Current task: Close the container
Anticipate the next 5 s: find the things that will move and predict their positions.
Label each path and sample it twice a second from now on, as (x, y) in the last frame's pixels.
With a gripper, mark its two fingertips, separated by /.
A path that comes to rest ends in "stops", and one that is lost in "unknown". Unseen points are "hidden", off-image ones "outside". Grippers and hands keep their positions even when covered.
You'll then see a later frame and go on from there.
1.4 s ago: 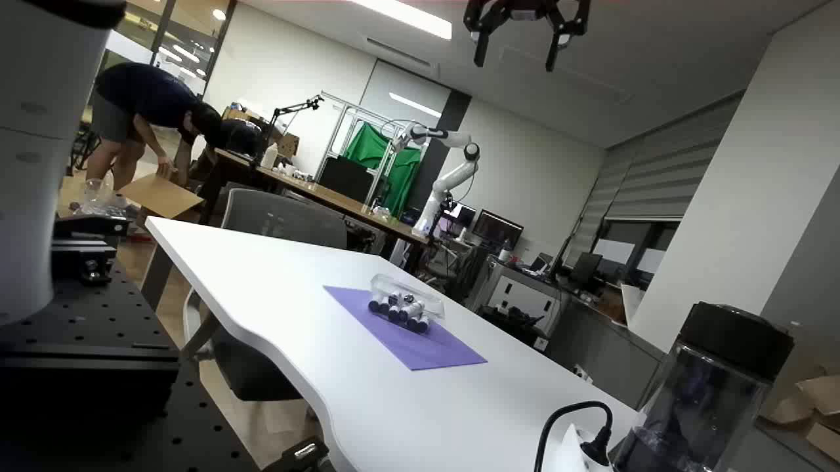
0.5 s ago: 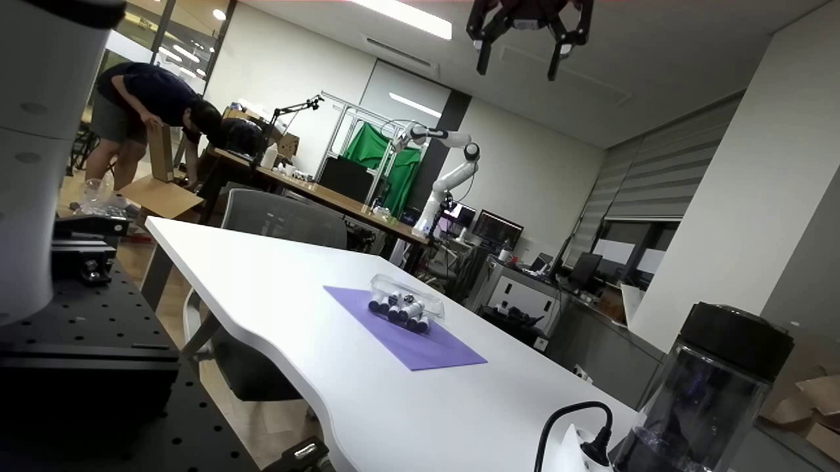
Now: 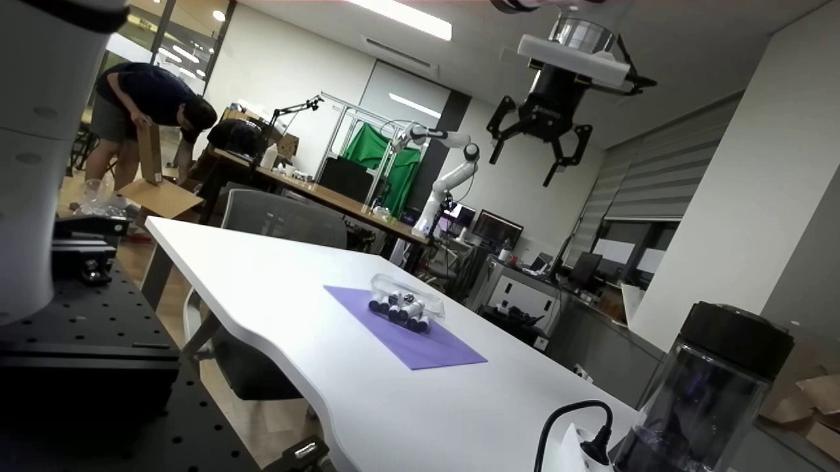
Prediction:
gripper: (545, 183)/(496, 164) (508, 238)/(471, 210) (511, 238)/(474, 210) (511, 239)/(474, 211) (527, 253)/(492, 228) (497, 280)/(471, 254) (469, 301)/(448, 276) (442, 311)/(424, 284) (425, 308)/(414, 278) (433, 288)/(429, 257) (436, 258)/(443, 226)

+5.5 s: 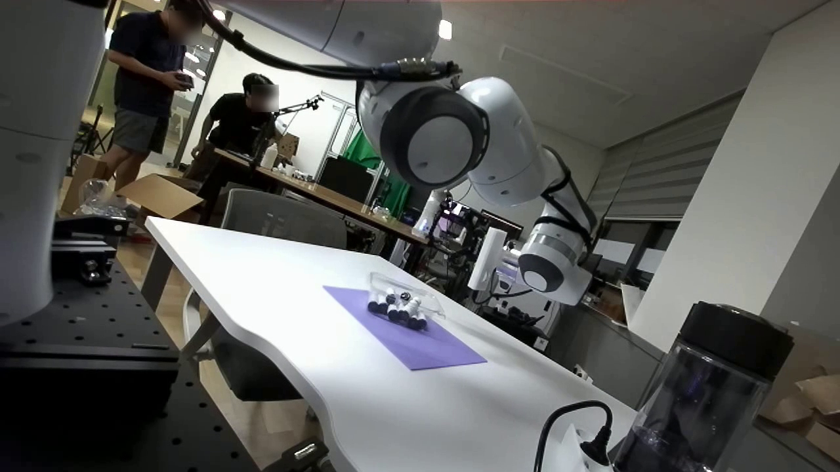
clear plastic container with small bottles: (404, 302) (404, 302) (404, 302) (404, 302) (404, 302) (404, 302) (404, 302) (404, 302) (403, 299) (397, 286) (391, 270)
gripper: (439, 247)/(450, 216) (441, 267)/(442, 235) (442, 268)/(443, 235) (442, 270)/(442, 238) (428, 282)/(425, 252) (428, 290)/(419, 262) (434, 302)/(421, 274) (424, 299)/(414, 269) (413, 289)/(411, 259) (410, 271)/(416, 240) (414, 249)/(429, 221)

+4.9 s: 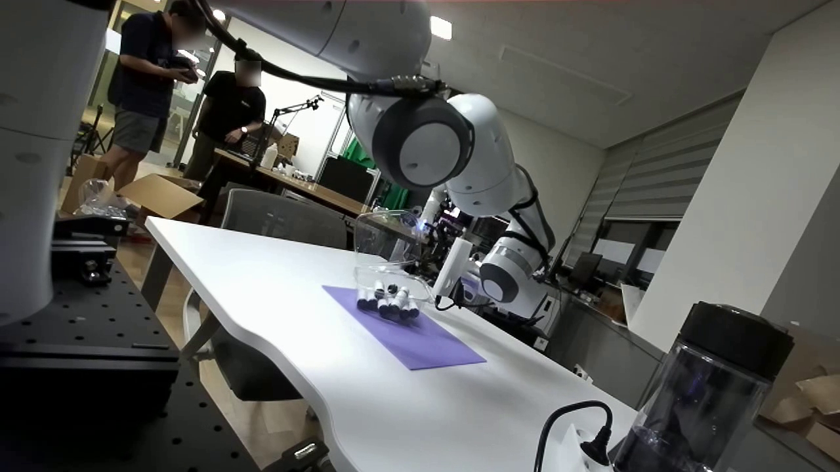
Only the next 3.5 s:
clear plastic container with small bottles: (391, 269) (391, 271) (392, 273) (392, 276) (392, 281) (392, 289) stops
gripper: (412, 255)/(425, 226) (421, 240)/(441, 214) (430, 240)/(451, 215) (427, 231)/(450, 209) (422, 248)/(441, 225) (421, 263)/(431, 237) (429, 276)/(428, 250) (451, 280)/(438, 252)

